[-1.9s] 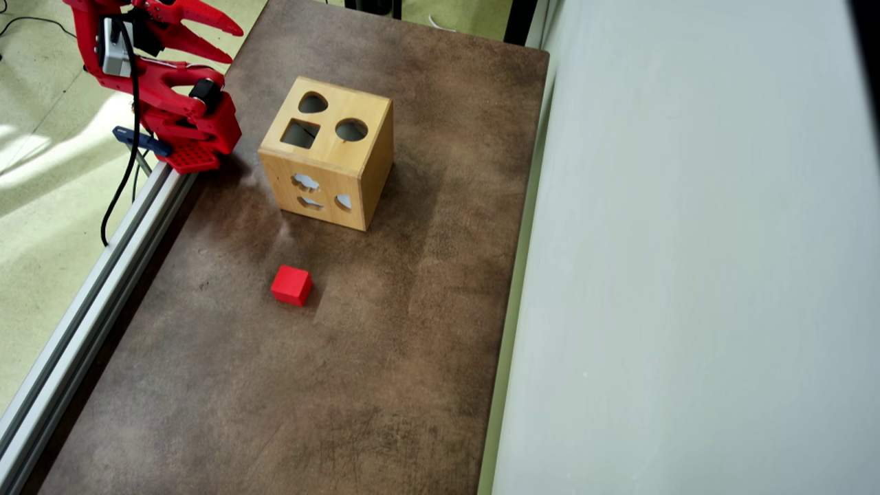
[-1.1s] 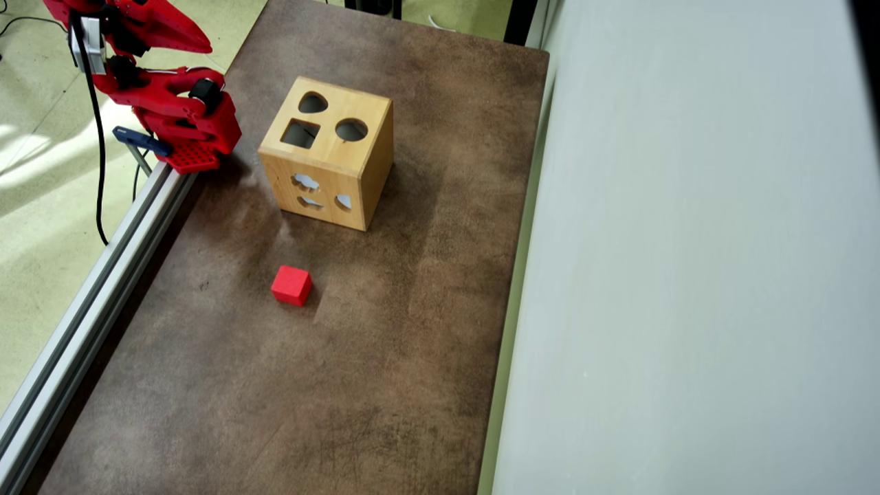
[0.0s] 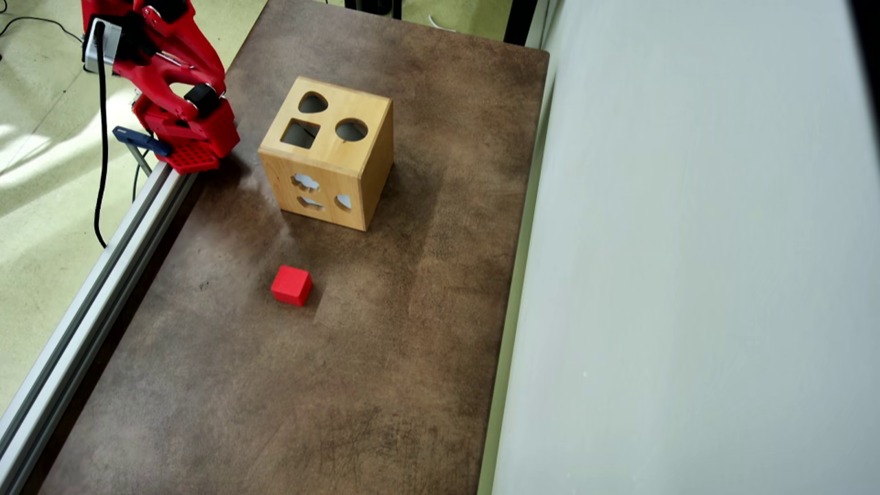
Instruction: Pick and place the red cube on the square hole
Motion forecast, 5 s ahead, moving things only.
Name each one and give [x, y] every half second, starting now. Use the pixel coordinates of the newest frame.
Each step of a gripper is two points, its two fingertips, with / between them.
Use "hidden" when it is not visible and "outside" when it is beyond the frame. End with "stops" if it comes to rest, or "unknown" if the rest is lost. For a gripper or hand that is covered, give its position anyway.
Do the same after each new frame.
gripper: [228, 83]/[228, 83] [220, 114]/[220, 114] [238, 140]/[238, 140] [265, 180]/[265, 180] [272, 197]/[273, 197] [272, 198]/[272, 198] [271, 204]/[271, 204] [258, 219]/[258, 219] [259, 220]/[265, 230] [258, 219]/[269, 238] [257, 216]/[268, 236]

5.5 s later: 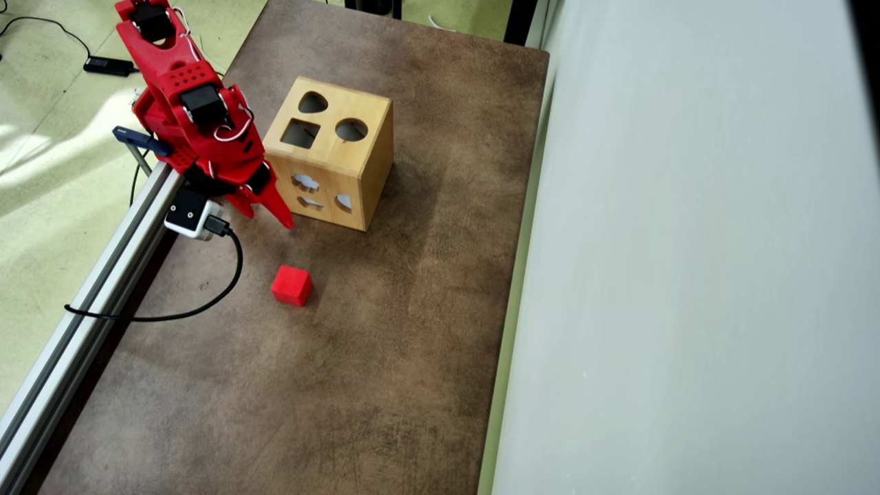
gripper: [254, 218]/[278, 229] [253, 225]/[280, 234] [262, 245]/[289, 254] [257, 268]/[283, 279] [267, 271]/[294, 281] [274, 268]/[301, 277] [273, 269]/[300, 279] [273, 268]/[299, 279] [273, 270]/[299, 280] [276, 275]/[302, 286] [279, 282]/[304, 292]

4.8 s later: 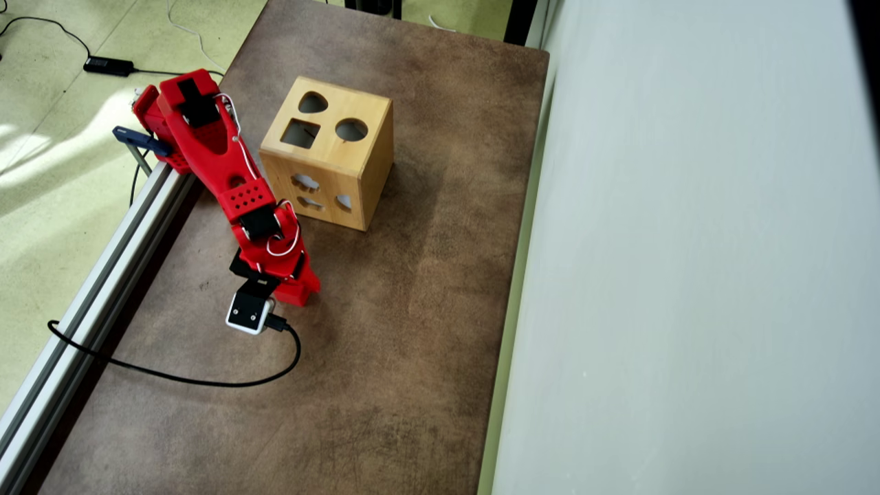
red cube: [293, 286] [293, 286] [296, 287] [295, 286] [293, 281] [300, 231] [307, 182] [312, 144] [308, 122] [291, 108] [283, 107]
gripper: [280, 282]/[305, 292] [280, 283]/[305, 293] [282, 287]/[306, 296] [282, 287]/[300, 294] [279, 281]/[298, 287] [253, 218]/[272, 225] [283, 171]/[301, 179] [299, 136]/[318, 142] [296, 124]/[314, 127] [274, 110]/[290, 111] [275, 103]/[292, 103]

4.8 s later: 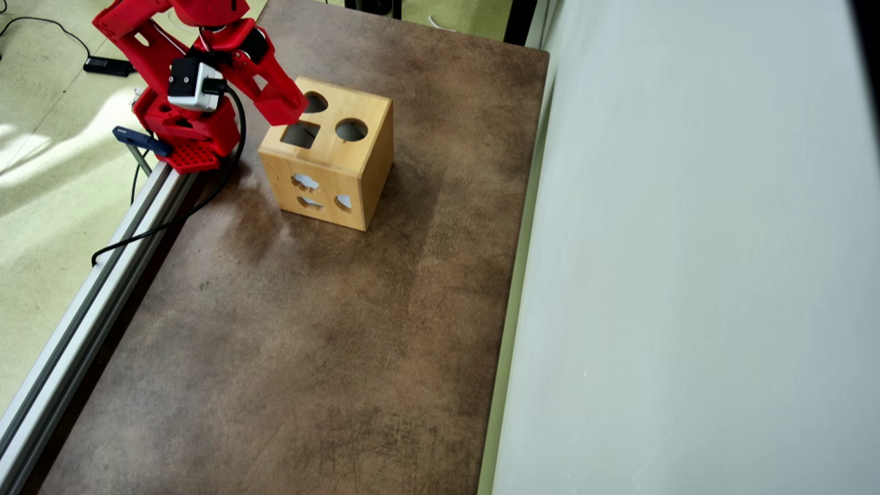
red cube: [282, 107] [284, 107] [286, 106] [286, 107] [286, 108] [290, 114] [297, 118] [299, 122] stops
gripper: [270, 110]/[286, 110] [276, 102]/[293, 101] [273, 108]/[291, 109] [273, 108]/[291, 109] [272, 109]/[290, 111] [273, 113]/[292, 116] [281, 115]/[299, 117] [285, 120]/[304, 122] [280, 126]/[298, 130] stops

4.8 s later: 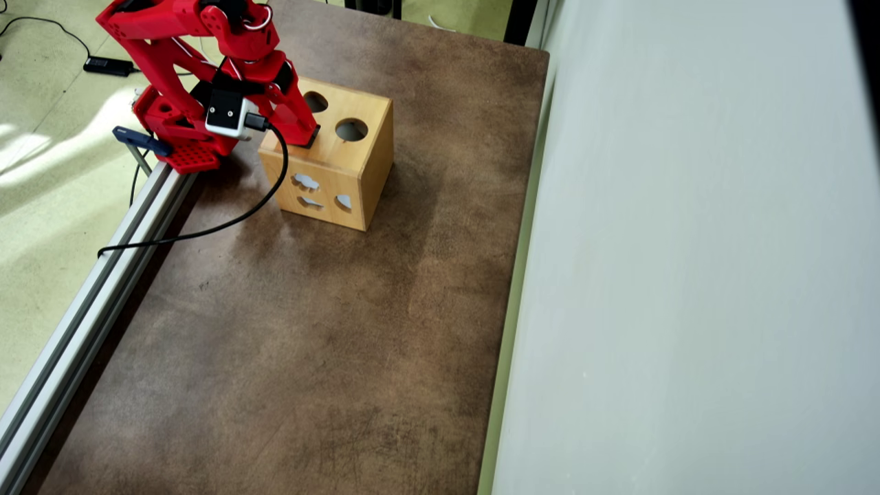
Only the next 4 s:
gripper: [280, 126]/[298, 130] [280, 126]/[298, 130] [281, 124]/[300, 127] [281, 123]/[299, 126] [281, 126]/[300, 129] [281, 126]/[300, 129] [278, 124]/[312, 131] [280, 125]/[313, 131] [296, 133]/[329, 138]

